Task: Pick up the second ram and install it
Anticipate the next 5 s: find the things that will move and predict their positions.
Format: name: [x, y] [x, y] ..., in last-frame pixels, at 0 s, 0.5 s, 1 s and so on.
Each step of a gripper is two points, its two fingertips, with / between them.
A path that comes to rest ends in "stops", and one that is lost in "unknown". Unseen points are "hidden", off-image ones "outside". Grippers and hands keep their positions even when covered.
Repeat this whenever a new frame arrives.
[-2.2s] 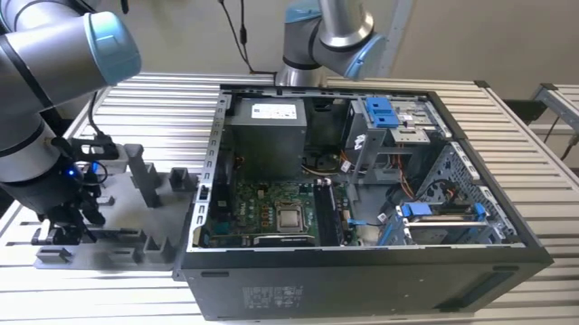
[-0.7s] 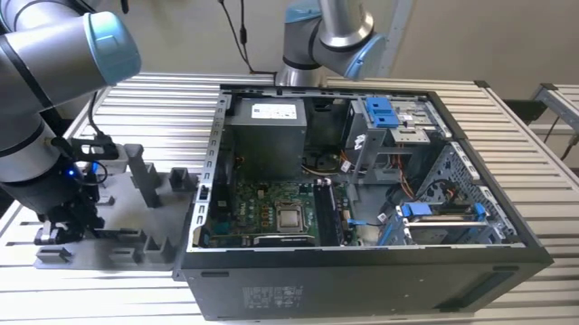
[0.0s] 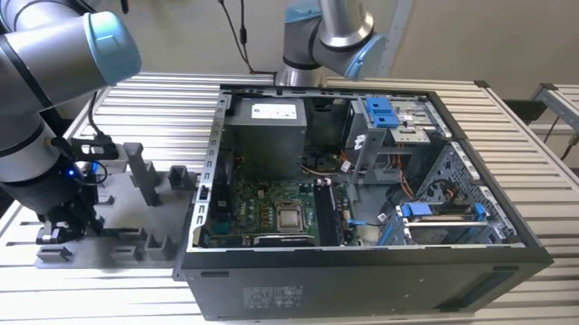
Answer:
RAM stick: [98, 233] [98, 233] [94, 228] [89, 222] [84, 217] [79, 209] [74, 202] [69, 195] [64, 187] [59, 181] [54, 171]
gripper: [97, 232]/[96, 234] [96, 232]/[96, 234] [94, 228]/[93, 230] [89, 222]/[88, 224] [84, 216]/[83, 218] [79, 210]/[78, 212] [75, 204]/[74, 206] [69, 196]/[67, 198] [63, 189]/[62, 191] [56, 180]/[55, 182] [49, 171]/[48, 174]

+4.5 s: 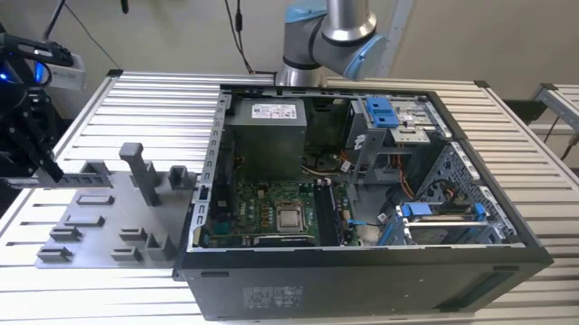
RAM stick: [59, 181] [54, 171] [44, 160] [32, 148] [22, 136] [16, 126] [14, 122] [22, 120] [35, 120] [45, 120] [55, 120]
gripper: [56, 180]/[55, 182] [49, 171]/[48, 174] [42, 161]/[40, 164] [32, 149]/[30, 151] [22, 136]/[21, 139] [11, 122]/[9, 124] [8, 118]/[7, 120] [21, 118]/[19, 120] [33, 118]/[32, 120] [44, 118]/[43, 120] [56, 118]/[54, 120]

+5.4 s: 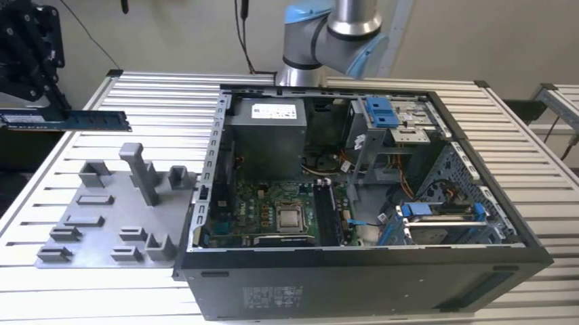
RAM stick: [63, 120] [73, 120] [84, 120] [94, 120] [104, 120] [115, 120] [128, 120] [144, 120] [156, 120] [166, 120] [179, 121]
gripper: [64, 118]/[63, 120] [74, 118]/[73, 121] [84, 118]/[83, 121] [94, 118]/[92, 121] [104, 118]/[103, 121] [114, 118]/[113, 121] [127, 118]/[126, 121] [143, 118]/[142, 121] [156, 119]/[155, 121] [166, 119]/[165, 121] [179, 119]/[178, 121]

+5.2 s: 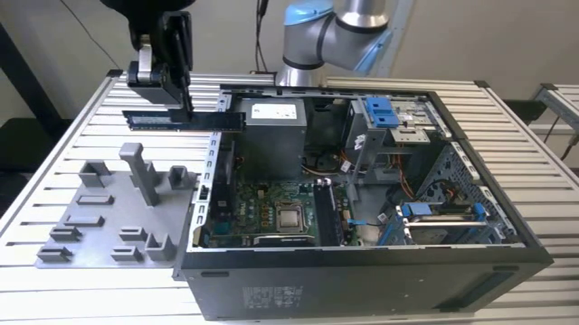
RAM stick: [185, 121] [197, 121] [209, 121] [222, 121] [231, 121] [239, 121] [246, 121] [255, 121] [266, 121] [275, 121] [285, 121]
gripper: [184, 119]/[183, 121] [196, 119]/[195, 121] [208, 119]/[207, 121] [220, 119]/[220, 121] [230, 119]/[230, 121] [238, 119]/[238, 121] [245, 119]/[245, 121] [253, 119]/[253, 121] [263, 119]/[263, 121] [274, 119]/[274, 121] [284, 119]/[284, 121]

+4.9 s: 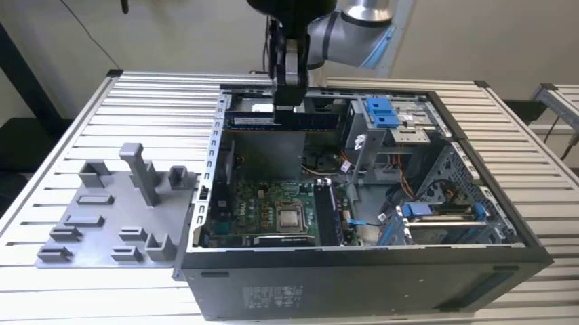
RAM stick: [282, 121] [297, 121] [313, 121] [320, 121] [328, 121] [335, 120] [343, 120] [345, 119] [344, 116] [344, 114] [343, 112]
gripper: [282, 119]/[282, 121] [294, 119]/[294, 121] [309, 119]/[310, 121] [322, 119]/[323, 122] [331, 120]/[331, 122] [338, 120]/[339, 122] [343, 119]/[343, 121] [343, 116]/[344, 118] [342, 112]/[342, 114] stops

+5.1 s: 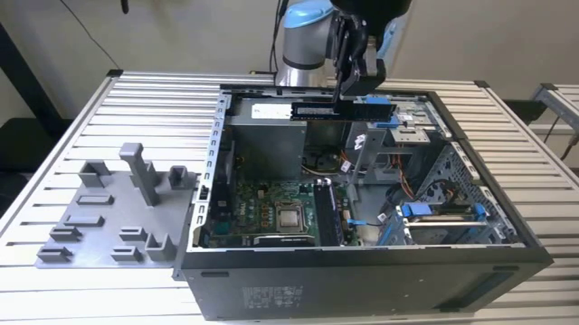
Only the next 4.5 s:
RAM stick: [343, 111] [344, 112] [345, 113] [345, 115] [346, 117] [347, 118] [347, 120] [348, 122] stops
gripper: [340, 109]/[341, 111] [341, 109]/[341, 111] [341, 111]/[341, 113] [342, 112]/[342, 114] [342, 114]/[342, 116] [343, 116]/[342, 117] [343, 117]/[342, 119] [344, 118]/[343, 120] stops

